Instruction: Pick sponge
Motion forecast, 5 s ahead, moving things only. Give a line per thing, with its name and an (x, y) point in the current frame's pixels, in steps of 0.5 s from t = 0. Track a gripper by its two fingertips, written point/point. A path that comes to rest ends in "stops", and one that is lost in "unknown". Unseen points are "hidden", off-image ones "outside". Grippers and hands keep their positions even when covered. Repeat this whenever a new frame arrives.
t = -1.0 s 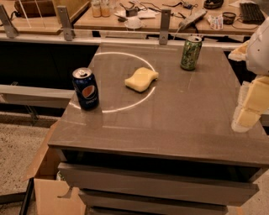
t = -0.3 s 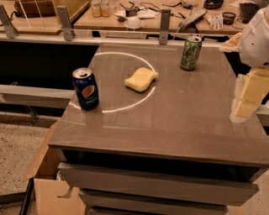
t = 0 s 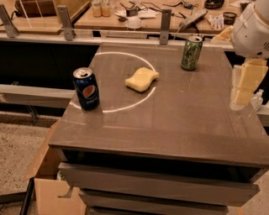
robot gripper: (211, 41)/(236, 108) (199, 38)/(233, 97) (191, 37)/(227, 92) (180, 38)/(218, 87) (168, 40)/(208, 83) (156, 43)/(198, 80) (145, 48)/(187, 81) (139, 53)/(179, 83) (132, 58)/(173, 85) (133, 67)/(164, 86) (137, 74)/(160, 86)

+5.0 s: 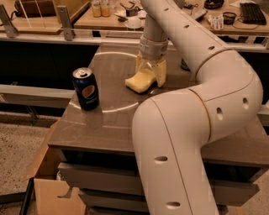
yellow sponge: (142, 81) (142, 81) (142, 81) (142, 81) (142, 81) (142, 81) (142, 81) (143, 80) (145, 77) (160, 59) (176, 42)
robot gripper: (137, 74)/(160, 86) (140, 75)/(158, 85) (140, 75)/(158, 85) (140, 75)/(158, 85) (140, 75)/(158, 85) (140, 74)/(157, 84) (140, 74)/(156, 84) (141, 73)/(157, 83) (142, 70)/(160, 81) (159, 53)/(174, 71) (175, 37)/(188, 62)

